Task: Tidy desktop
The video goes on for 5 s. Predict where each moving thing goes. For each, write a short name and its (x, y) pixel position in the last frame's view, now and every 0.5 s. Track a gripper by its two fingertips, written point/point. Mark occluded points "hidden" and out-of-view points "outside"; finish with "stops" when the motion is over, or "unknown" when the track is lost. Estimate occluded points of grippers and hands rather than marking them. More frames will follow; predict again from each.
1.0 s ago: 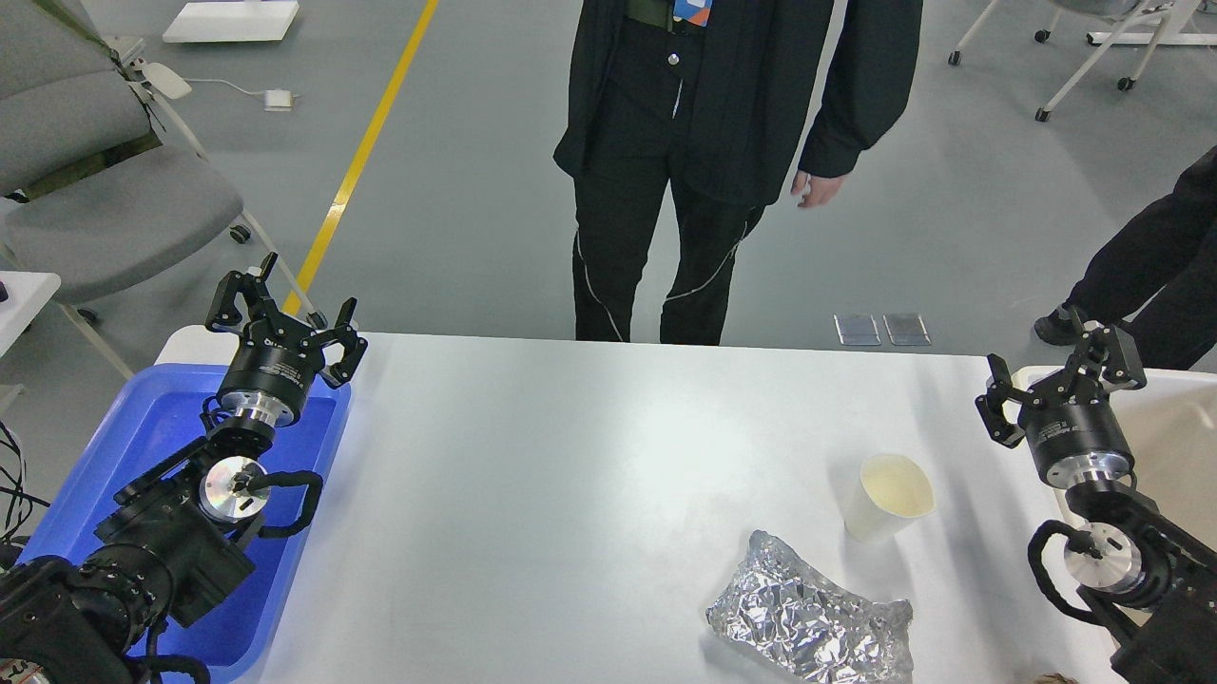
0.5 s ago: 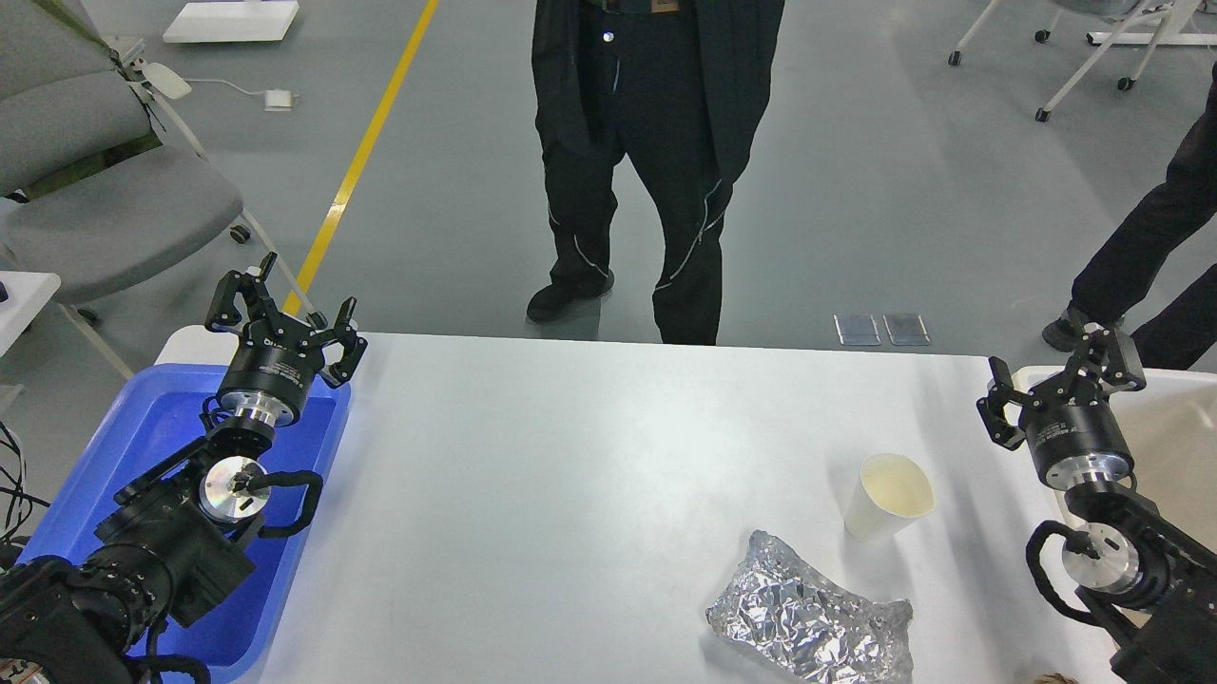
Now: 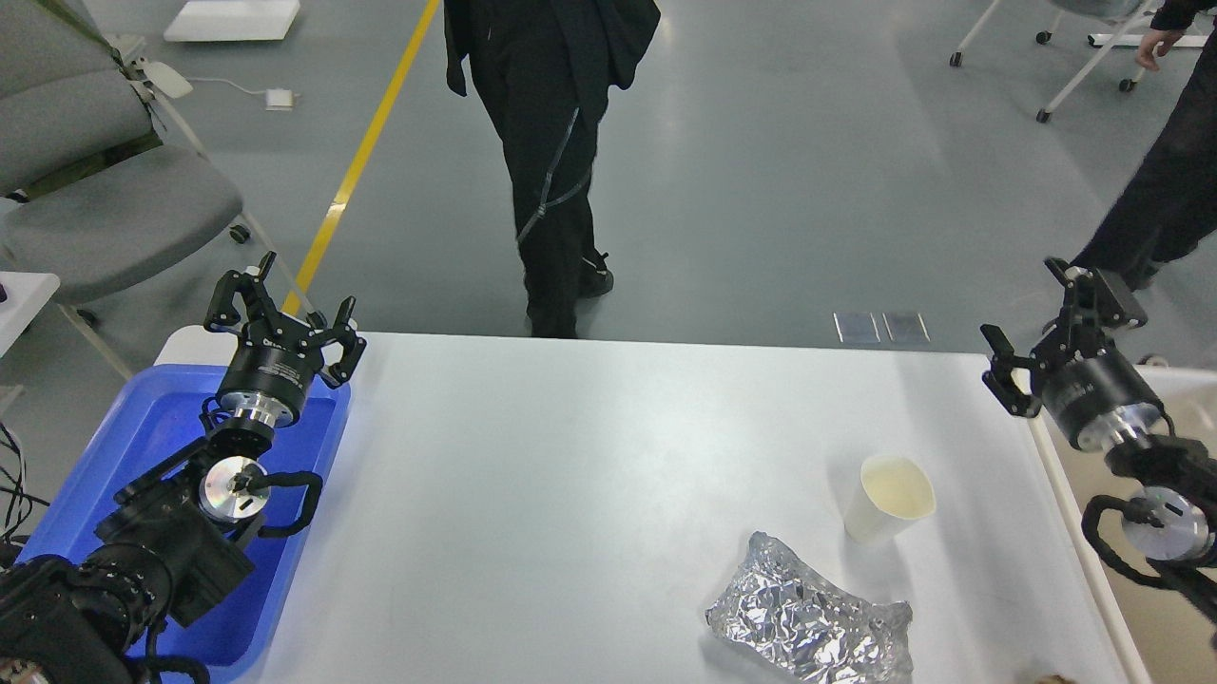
white paper cup: (888, 498) (888, 498) (888, 498) (888, 498) (888, 498) (891, 492) (921, 446) (959, 383) (1008, 293) hidden hidden
robot's right gripper: (1063, 261)/(1002, 319) (971, 249)/(977, 312) (917, 382)/(976, 400) (872, 440)/(935, 437) (872, 455)/(901, 452) (903, 467)/(903, 467) (919, 448)/(919, 448) (981, 344)/(981, 344) (1024, 258)/(1024, 258) (1187, 283)/(1187, 283) outside

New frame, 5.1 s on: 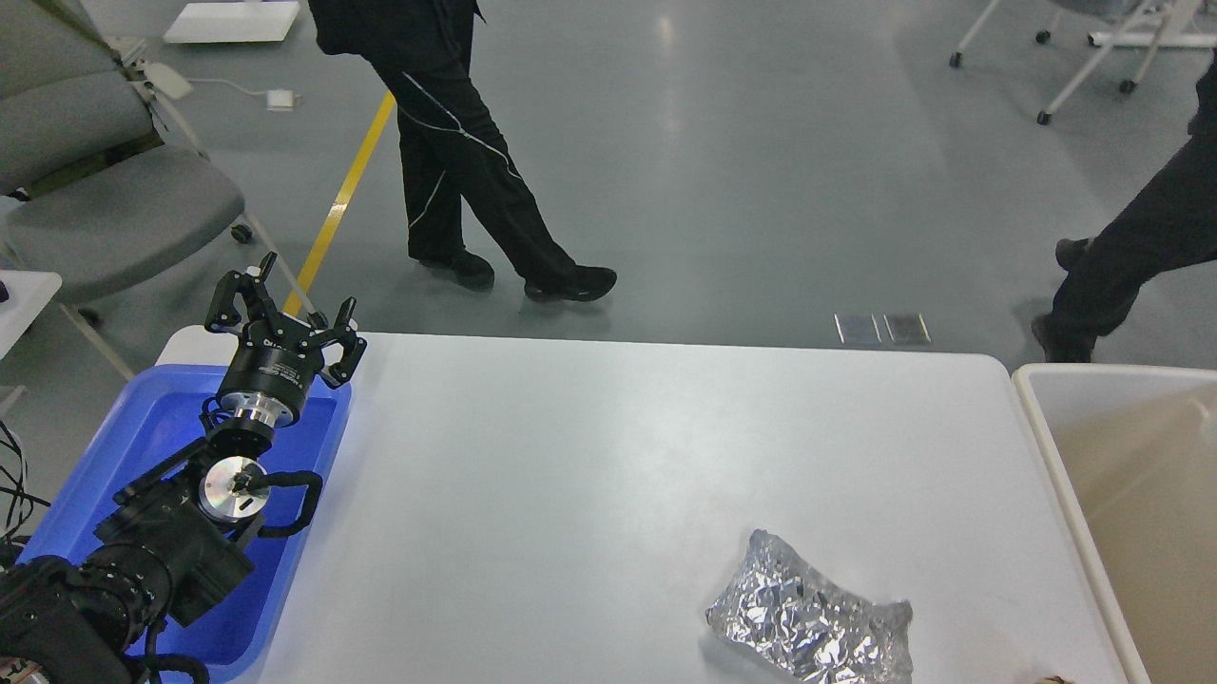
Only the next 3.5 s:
robot's right gripper: outside outside outside outside outside (1164, 290)/(1170, 362) (1079, 245)/(1036, 309) (1006, 282)/(954, 336)

